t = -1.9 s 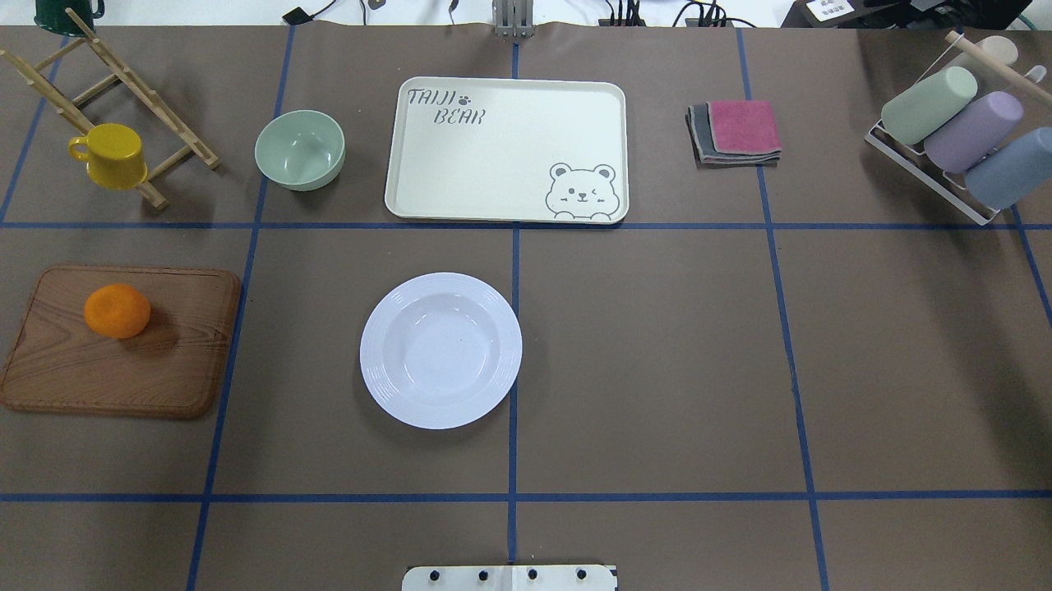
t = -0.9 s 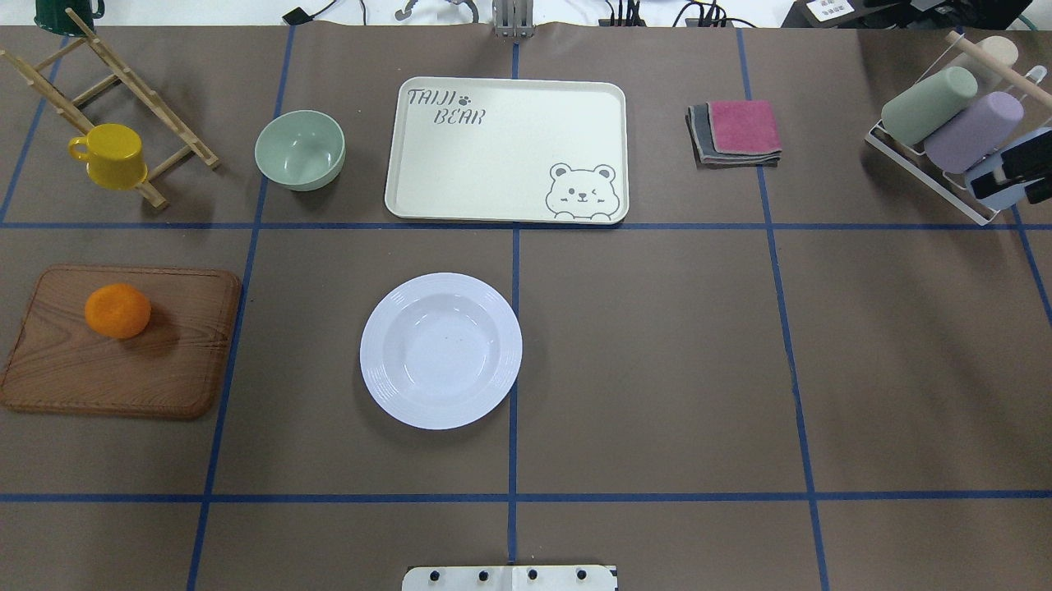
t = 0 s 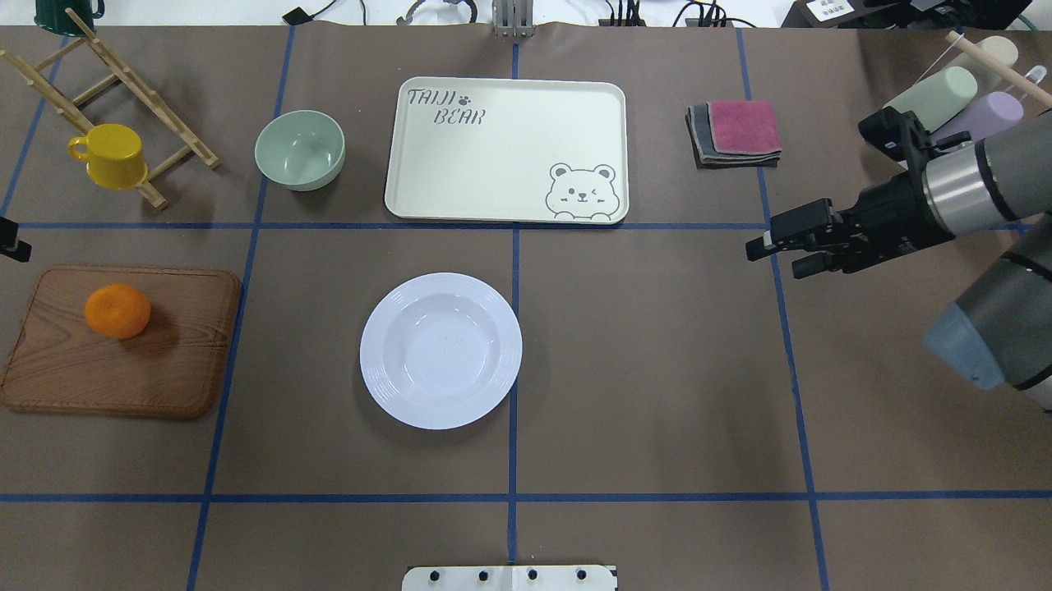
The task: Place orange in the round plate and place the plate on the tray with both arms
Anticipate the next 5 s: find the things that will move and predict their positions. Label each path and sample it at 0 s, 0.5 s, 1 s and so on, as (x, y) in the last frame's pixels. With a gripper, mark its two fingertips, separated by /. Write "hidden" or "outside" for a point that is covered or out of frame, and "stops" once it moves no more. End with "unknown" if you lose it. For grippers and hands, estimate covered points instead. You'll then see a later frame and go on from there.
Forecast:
orange: (117, 310) (117, 310) (117, 310) (117, 310) (117, 310) (124, 309) (164, 288) (246, 284) (330, 311) (391, 337) (416, 345)
robot's left gripper: outside/(22, 254) (2, 268)/(73, 263) (61, 281)/(126, 275) (73, 294)/(136, 289) (87, 310)/(149, 304) (94, 313)/(150, 306) (131, 295)/(182, 287) (241, 277)/(292, 264) (325, 312)/(375, 299) (367, 344)/(417, 332) (377, 349)/(429, 338)
robot's right gripper: (745, 255)/(787, 272) (630, 285)/(672, 312) (609, 301)/(651, 328) (603, 307)/(645, 333) (600, 311)/(642, 336) (593, 315)/(635, 340) (553, 321)/(593, 343) (501, 296)/(542, 319) (494, 308)/(536, 326) (488, 339)/(530, 355) (486, 347)/(529, 362)

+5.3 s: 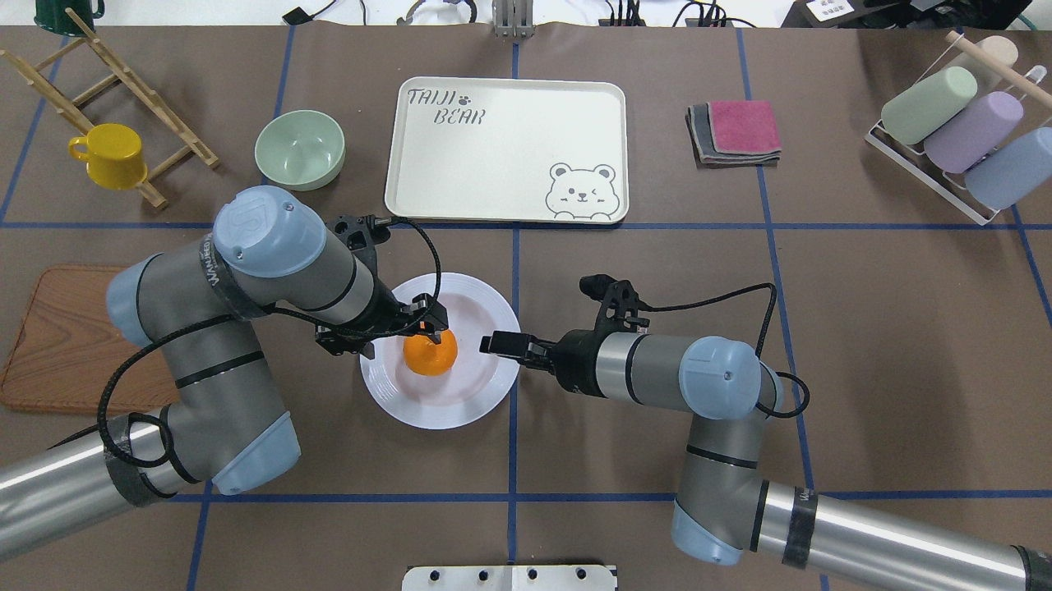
orange: (429, 350) (427, 349) (408, 345) (373, 334) (391, 265) (410, 195) (432, 130) (465, 116) (488, 122) (500, 124) (506, 130)
white round plate: (441, 350) (439, 350) (421, 349) (401, 340) (418, 273) (435, 206) (454, 142) (483, 126) (501, 135) (507, 144) (508, 148)
robot's left gripper: (374, 348)/(433, 335) (371, 343)/(431, 330) (357, 321)/(417, 306) (318, 284)/(378, 267) (288, 257)/(347, 239) (198, 226)/(257, 216) (138, 208)/(196, 206) (133, 206)/(190, 206) (132, 206)/(190, 206) (126, 201)/(184, 200) (113, 204)/(173, 205)
robot's right gripper: (482, 345)/(524, 360) (471, 343)/(514, 358) (460, 344)/(494, 356) (453, 342)/(458, 344) (444, 330)/(445, 331) (459, 267)/(461, 269) (495, 167)/(496, 169) (517, 146)/(518, 148) (527, 158)/(529, 161) (537, 176)/(572, 206) (636, 192)/(696, 198)

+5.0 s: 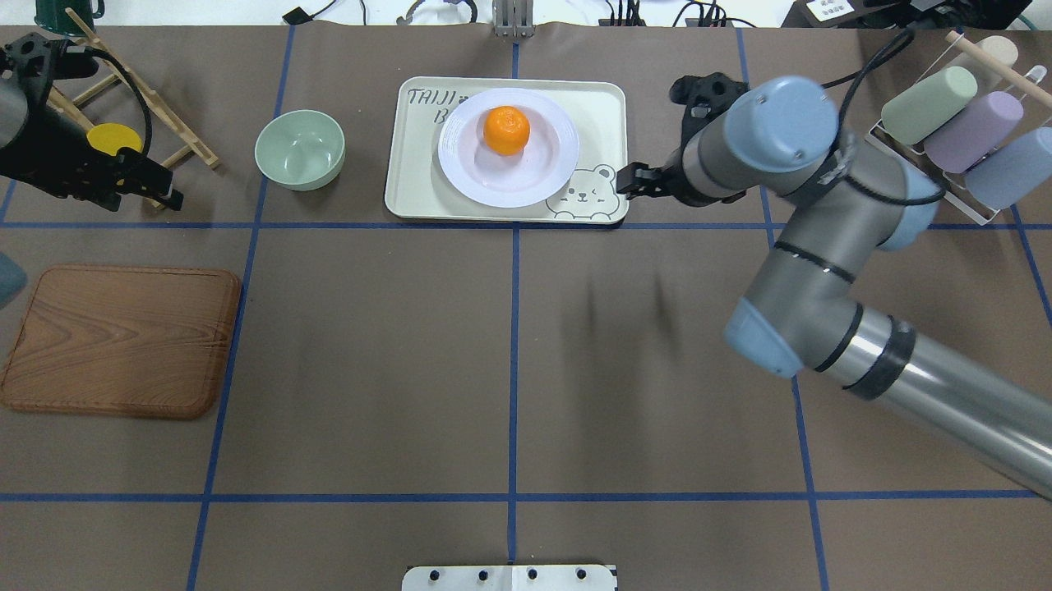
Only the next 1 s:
robot's left gripper: (116, 204)/(175, 204) (9, 215)/(69, 225) outside
robot's right gripper: (626, 194)/(686, 201) (803, 141)/(865, 146) (934, 158)/(998, 162)

